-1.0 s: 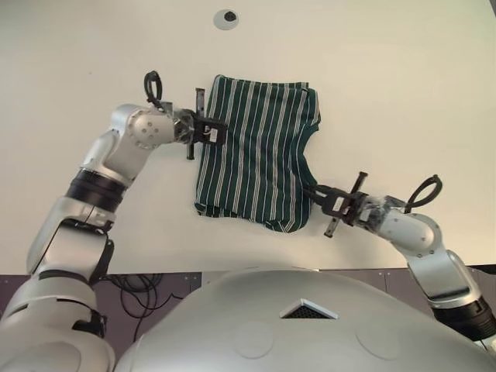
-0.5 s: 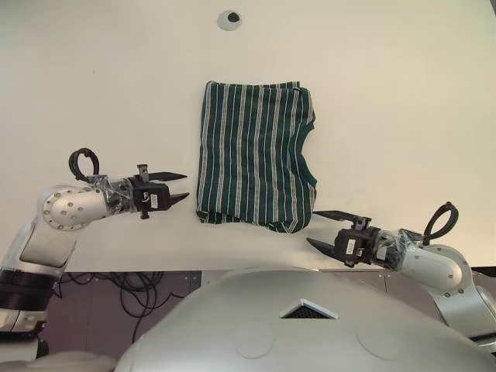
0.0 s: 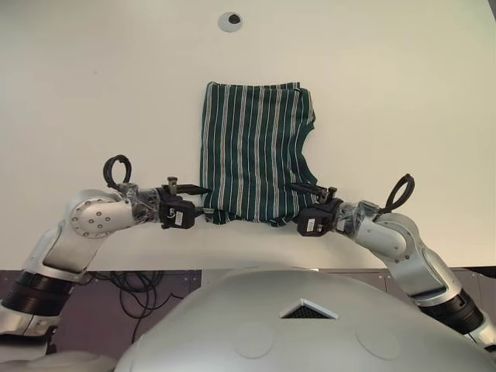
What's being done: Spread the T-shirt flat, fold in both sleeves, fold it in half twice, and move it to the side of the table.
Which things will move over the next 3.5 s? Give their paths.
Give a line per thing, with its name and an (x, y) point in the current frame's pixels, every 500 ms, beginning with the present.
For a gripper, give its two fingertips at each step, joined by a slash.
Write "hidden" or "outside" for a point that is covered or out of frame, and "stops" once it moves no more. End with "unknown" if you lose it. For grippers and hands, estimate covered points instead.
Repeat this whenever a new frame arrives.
green striped T-shirt: (257, 154) (260, 160) (260, 187) (257, 152) (263, 136) (261, 137) (338, 142) (455, 148)
left gripper: (212, 191)/(209, 211) (220, 204)/(220, 208) (217, 227)/(217, 231) (215, 131)/(215, 135) (182, 58)/(195, 64) (177, 41)/(184, 43) (162, 37)/(165, 38) (144, 47)/(147, 48)
right gripper: (290, 217)/(284, 184) (290, 210)/(290, 206) (308, 233)/(308, 229) (298, 145)/(298, 140) (296, 106)/(298, 102) (257, 119)/(259, 116) (320, 129)/(323, 126) (450, 131)/(454, 128)

